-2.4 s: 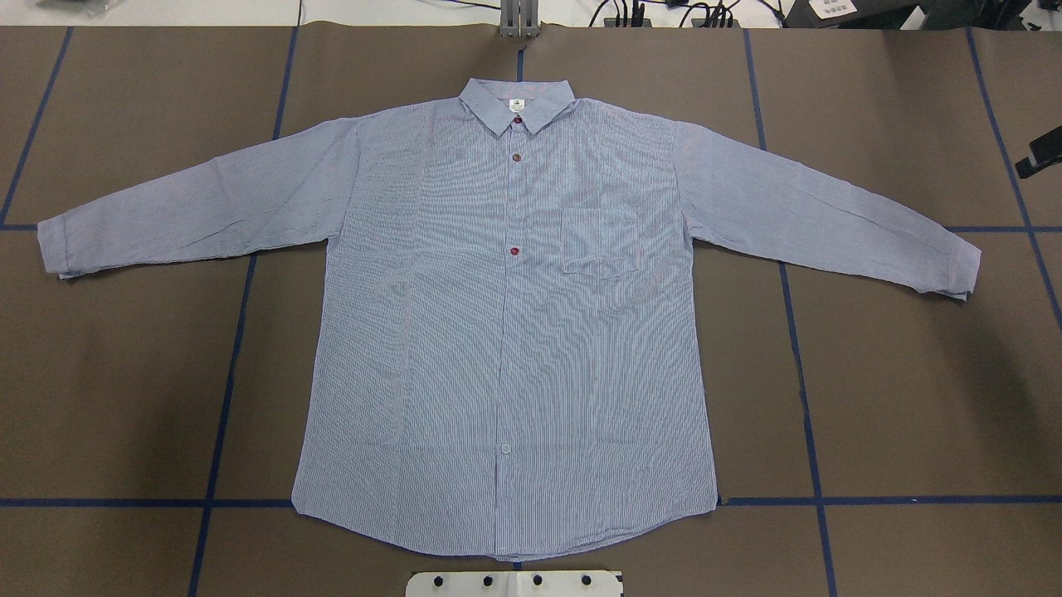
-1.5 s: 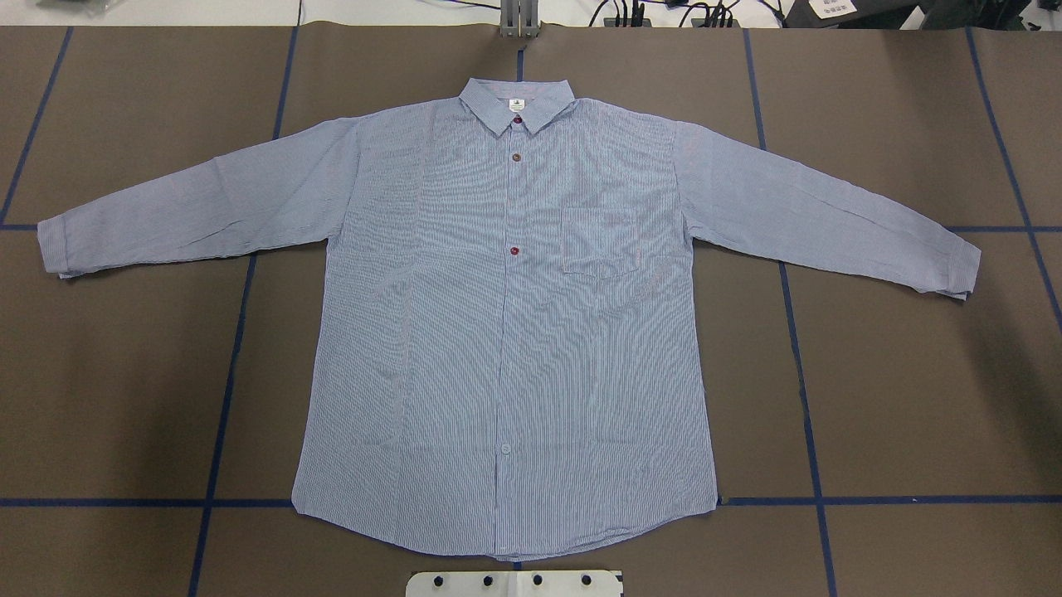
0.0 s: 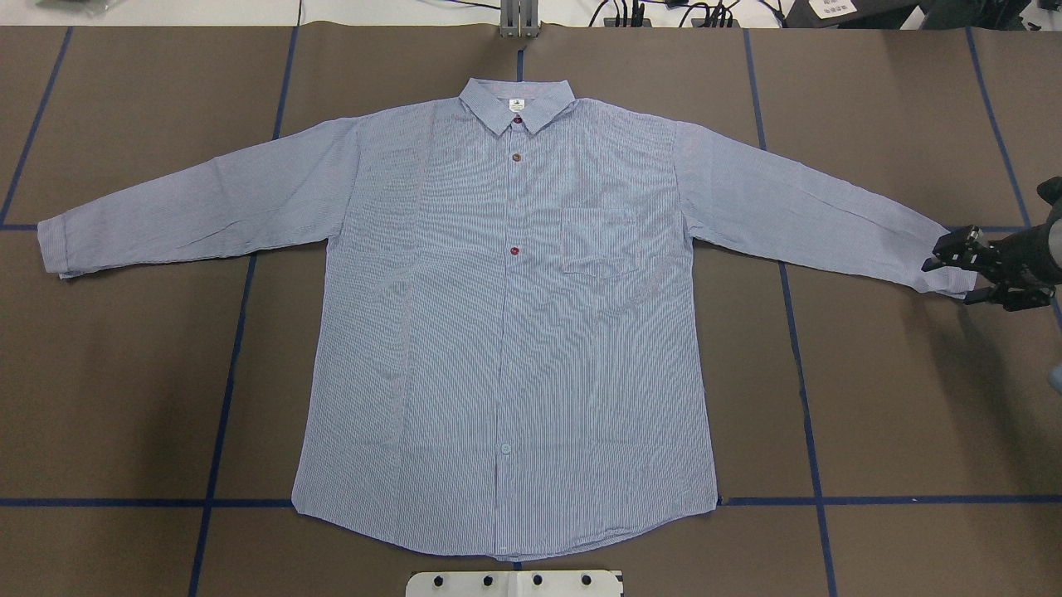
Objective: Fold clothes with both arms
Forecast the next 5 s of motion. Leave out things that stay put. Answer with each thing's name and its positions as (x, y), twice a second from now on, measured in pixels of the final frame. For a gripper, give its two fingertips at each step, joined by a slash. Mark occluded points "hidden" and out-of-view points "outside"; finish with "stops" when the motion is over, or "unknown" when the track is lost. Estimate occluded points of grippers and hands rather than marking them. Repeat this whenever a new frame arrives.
light blue striped shirt: (508, 305) (508, 305) (508, 305) (508, 305) (506, 305) (498, 305) (484, 305) (472, 306) stops
robot's right gripper: (926, 268)/(965, 298) (938, 277)/(975, 307) (943, 280)/(974, 305) (952, 289)/(960, 296) (954, 276)/(954, 276) (870, 202)/(870, 202) (683, 150)/(684, 150) (533, 150)/(534, 150) (448, 174)/(449, 174) (433, 184)/(433, 184) (415, 183)/(427, 189)

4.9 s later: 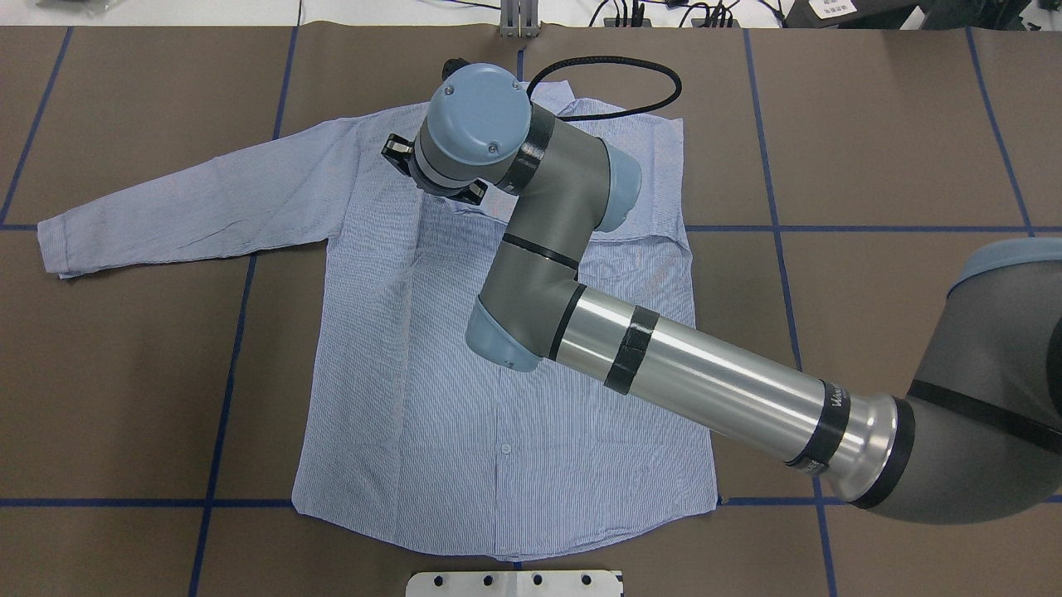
robot's left gripper: outside outside outside outside outside/(36, 234) (6, 250)/(52, 241) (26, 251)/(64, 242) (39, 260)/(74, 253) (52, 262)/(65, 259) (75, 243)/(75, 243) (195, 150)/(196, 150)
robot's right gripper: (424, 183)/(428, 185) (379, 177)/(423, 203) (386, 169)/(433, 201) (461, 142)/(512, 181) (512, 126)/(560, 166) (519, 125)/(567, 165) (521, 128)/(569, 168) (521, 129)/(569, 169) (521, 131)/(568, 171) (519, 123)/(568, 163) (614, 92)/(662, 135)

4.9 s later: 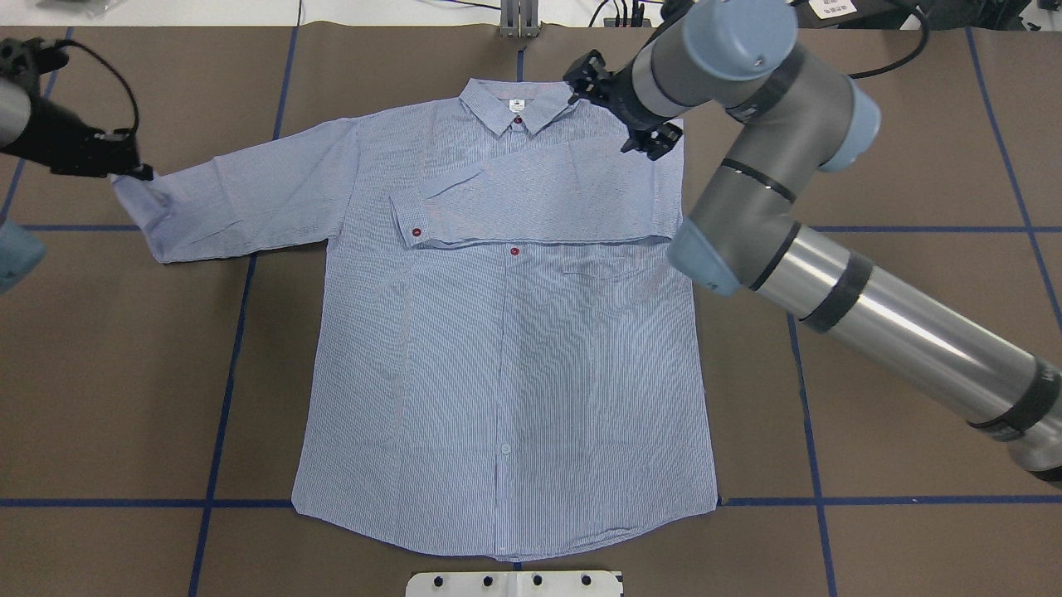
light blue striped shirt: (478, 312) (493, 316) (500, 319) (506, 322) stops
robot's left gripper: (150, 177)/(151, 177) (313, 122)/(313, 122) (477, 150)/(478, 150) (567, 175)/(567, 175) (588, 198)/(591, 197) (613, 209)/(620, 207) (591, 224)/(633, 209) (486, 255)/(525, 242) (403, 259)/(441, 247) (375, 273)/(429, 251) (374, 275)/(428, 252)
robot's right gripper: (575, 101)/(623, 144) (707, 75)/(756, 115) (754, 81)/(805, 119) (760, 83)/(810, 122) (763, 86)/(813, 124) (770, 92)/(821, 130) (731, 113)/(781, 152) (637, 234)/(687, 276) (644, 409)/(691, 448) (685, 461)/(731, 502) (690, 475)/(733, 518)

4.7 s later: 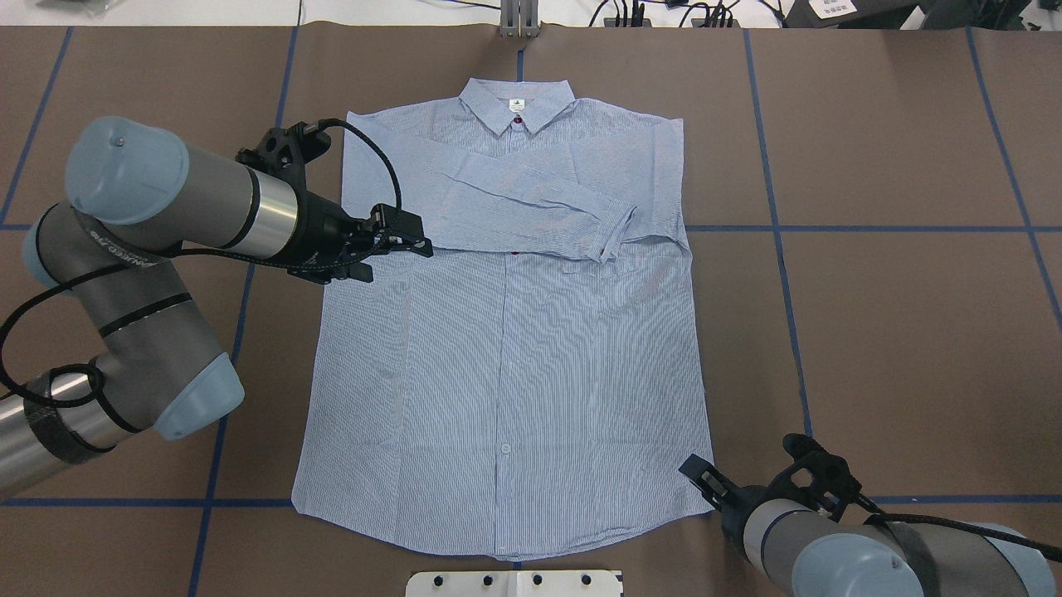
robot's left gripper: (375, 274)/(429, 251) (373, 275)/(427, 252) (373, 276)/(427, 252) (374, 275)/(428, 251) (369, 331)/(422, 303) (321, 425)/(375, 402) (274, 466)/(326, 444) (278, 498)/(327, 477) (281, 506)/(323, 488) (302, 496)/(306, 494) (304, 500)/(304, 499)
robot's right gripper: (691, 471)/(736, 513) (688, 479)/(731, 521) (685, 486)/(723, 525) (701, 498)/(704, 503) (702, 495)/(703, 496) stops

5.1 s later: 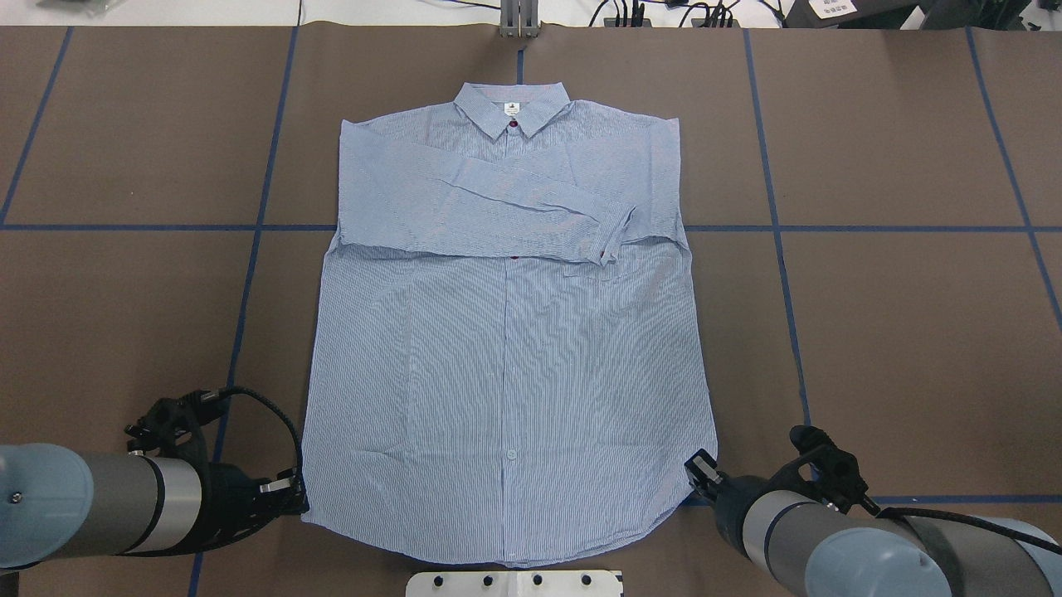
light blue striped shirt: (509, 328) (510, 288) (511, 247) (510, 224) (510, 218) (511, 212) (513, 206) (511, 202) stops
robot's left gripper: (304, 501)/(305, 500) (312, 424)/(313, 423) (295, 320)/(296, 319) (268, 277)/(269, 276) (284, 252)/(284, 252) (322, 185)/(323, 185) (328, 151)/(329, 150) (334, 131)/(335, 130) (340, 116)/(341, 116) (334, 110)/(337, 107) (317, 121)/(344, 91)
robot's right gripper: (697, 480)/(698, 481) (704, 399)/(704, 400) (725, 302)/(725, 303) (730, 241)/(730, 243) (715, 207)/(716, 208) (723, 165)/(724, 166) (701, 145)/(701, 146) (689, 141)/(690, 142) (672, 129)/(672, 130) (668, 98)/(675, 119) (666, 62)/(682, 117)

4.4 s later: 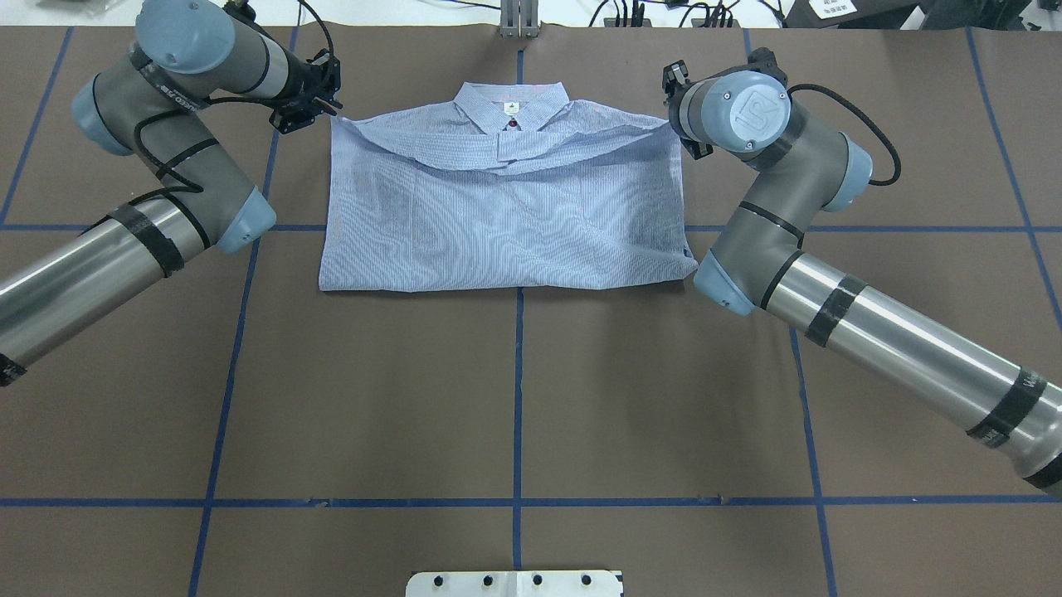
light blue striped shirt: (506, 196) (506, 196) (506, 196) (506, 196) (506, 196) (505, 196) (513, 203) (541, 244) (587, 344) (602, 376) (602, 376)
robot's left gripper: (335, 109)/(337, 107) (320, 119)/(342, 95) (309, 123)/(346, 81) (311, 118)/(349, 75) (311, 117)/(349, 74) (313, 117)/(350, 74) (314, 117)/(352, 73) (320, 112)/(358, 68) (329, 124)/(369, 78) (349, 203)/(391, 160) (355, 317)/(398, 280)
robot's right gripper: (672, 106)/(676, 117) (667, 62)/(683, 115) (672, 140)/(692, 196) (680, 218)/(702, 271) (670, 234)/(692, 284) (667, 253)/(674, 271) (668, 259)/(669, 259) (689, 349)/(689, 349) (707, 524)/(710, 528) (705, 500)/(741, 541) (679, 325)/(717, 381)

